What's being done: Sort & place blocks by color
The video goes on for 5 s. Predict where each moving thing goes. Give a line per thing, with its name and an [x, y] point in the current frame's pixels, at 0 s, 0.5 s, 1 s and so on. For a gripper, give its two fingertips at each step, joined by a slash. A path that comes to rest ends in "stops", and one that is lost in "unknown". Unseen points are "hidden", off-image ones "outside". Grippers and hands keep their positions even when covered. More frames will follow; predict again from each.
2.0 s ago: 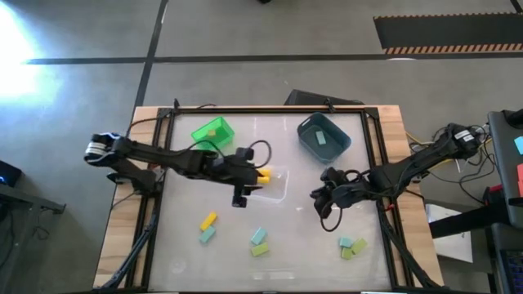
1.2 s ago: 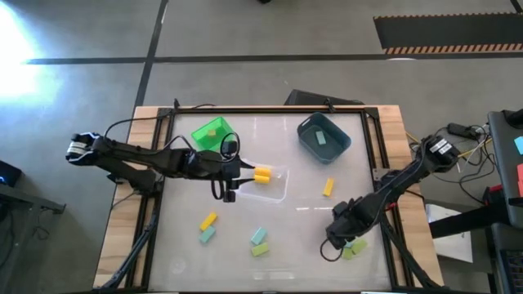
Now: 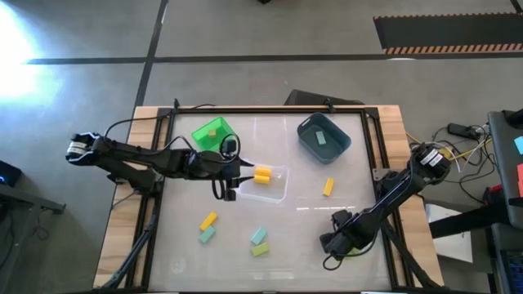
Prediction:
robot's left gripper: [253, 166]/[254, 175] [254, 164]/[254, 174] [253, 164]/[254, 174] [248, 158]/[250, 167] [247, 157]/[248, 166] [247, 155]/[248, 164] [246, 155]/[248, 164] [235, 163]/[238, 171] [218, 188]/[222, 195] [209, 214]/[214, 220] [210, 212]/[215, 218]
robot's right gripper: [340, 244]/[349, 242] [332, 234]/[338, 232] [321, 192]/[326, 188] [321, 143]/[325, 138] [317, 132]/[321, 127] [316, 136]/[319, 131] [315, 136]/[319, 128] [312, 130]/[317, 124] [303, 140]/[305, 135] [299, 151]/[300, 146] [299, 153]/[300, 149]

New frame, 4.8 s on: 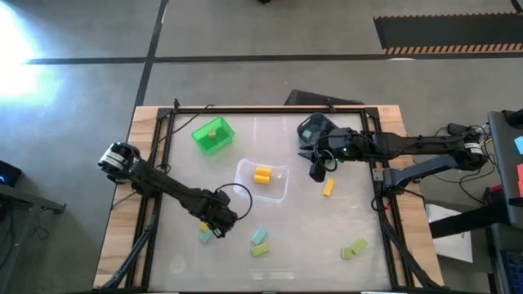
yellow block: [208, 220] [207, 220] [206, 220] [205, 220] [206, 215] [221, 202] hidden hidden hidden hidden hidden
robot's left gripper: [210, 214]/[215, 220] [211, 213]/[216, 219] [212, 213]/[215, 217] [213, 214]/[216, 218] [216, 212]/[218, 216] [233, 198]/[233, 203] [252, 188]/[251, 193] [266, 180]/[265, 184] [268, 184]/[267, 188] [269, 183]/[267, 190] [270, 180]/[269, 187]
robot's right gripper: [299, 153]/[300, 149] [299, 157]/[300, 152] [299, 161]/[300, 156] [300, 171]/[301, 166] [301, 180]/[302, 175] [305, 196]/[304, 191] [305, 210]/[304, 204] [315, 205]/[314, 200] [321, 201]/[320, 197] [320, 202]/[319, 197] [313, 201]/[313, 198]

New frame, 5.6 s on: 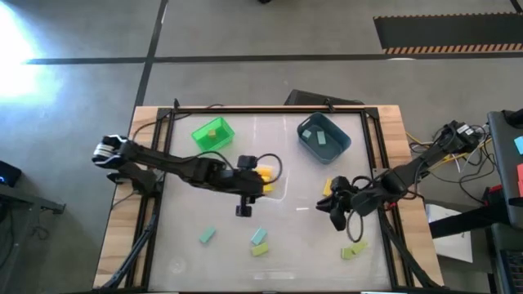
light green block: [347, 253] [347, 253] hidden hidden hidden hidden [302, 210] [289, 209] [280, 198] stops
robot's left gripper: [265, 185]/[265, 193] [259, 176]/[259, 184] [258, 175]/[258, 184] [257, 171]/[258, 179] [257, 169]/[258, 178] [257, 169]/[258, 178] [262, 173]/[262, 182] [262, 193]/[262, 203] [265, 198]/[264, 208] [280, 191]/[281, 210] [283, 186]/[285, 202]
robot's right gripper: [317, 208]/[318, 205] [336, 237]/[338, 235] [350, 258]/[355, 256] [342, 265]/[357, 260] [340, 261]/[354, 258] [341, 254]/[348, 253] [310, 229]/[314, 224] [286, 213]/[288, 205] [278, 204]/[276, 197] stops

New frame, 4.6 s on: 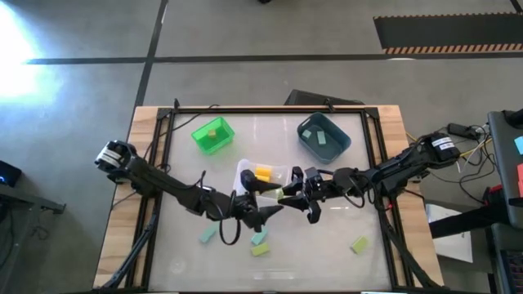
light green block: [279, 194] [279, 194] [280, 194] [269, 188] hidden hidden hidden hidden hidden hidden hidden
robot's left gripper: [281, 187]/[283, 206] [284, 187]/[285, 202] [284, 190]/[285, 198] [271, 181]/[271, 189] [224, 133]/[228, 140] [205, 128]/[212, 135] [211, 131]/[218, 139] [229, 147]/[235, 157] stops
robot's right gripper: [278, 200]/[276, 194] [278, 200]/[276, 194] [277, 198]/[275, 190] [283, 193]/[281, 180] [287, 181]/[289, 170] [286, 183]/[288, 172] [286, 183]/[289, 173] [300, 177]/[308, 172] [322, 183]/[334, 181] [325, 188]/[337, 185] [322, 191]/[334, 188]

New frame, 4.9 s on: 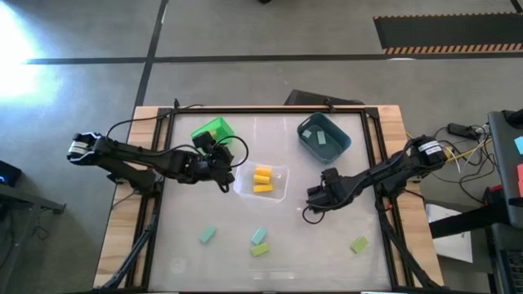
yellow block: hidden hidden [306, 186] [294, 181] [275, 173] [271, 192] [266, 196] stops
robot's left gripper: [227, 144]/[233, 155] [231, 143]/[237, 154] [233, 144]/[240, 155] [235, 145]/[241, 156] [236, 144]/[243, 155] [236, 145]/[243, 156] [243, 169]/[247, 181] [220, 201]/[225, 210] [202, 226]/[209, 235] [202, 231]/[209, 240] [204, 234]/[211, 243]
robot's right gripper: [323, 190]/[335, 188] [323, 192]/[330, 190] [319, 194]/[323, 192] [296, 185]/[298, 181] [279, 178]/[280, 174] [274, 181]/[277, 172] [275, 182]/[277, 174] [277, 186]/[278, 180] stops

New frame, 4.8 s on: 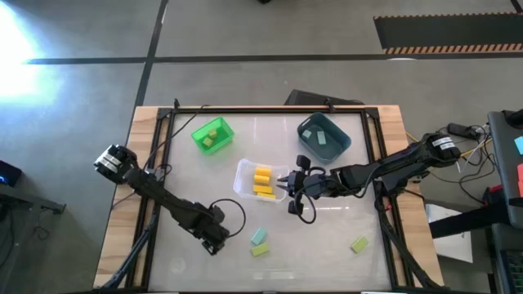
teal block: hidden hidden hidden hidden [248, 207] [260, 207] [272, 208] [273, 203] [274, 198] [273, 198] hidden
robot's left gripper: [203, 232]/[210, 241] [204, 233]/[210, 242] [206, 232]/[209, 237] [225, 208]/[226, 214] [252, 203]/[251, 211] [264, 203]/[263, 211] [276, 203]/[276, 210] [275, 198]/[275, 205] [276, 194]/[276, 201] [276, 193]/[276, 203] [265, 181]/[267, 199]
robot's right gripper: [277, 185]/[278, 181] [277, 185]/[278, 181] [278, 189]/[279, 185] [279, 197]/[279, 193] [275, 202]/[275, 198] [274, 211]/[274, 199] [274, 212]/[274, 194] [275, 208]/[276, 191] [272, 202]/[274, 188] [272, 201]/[273, 193] [287, 170]/[290, 163]

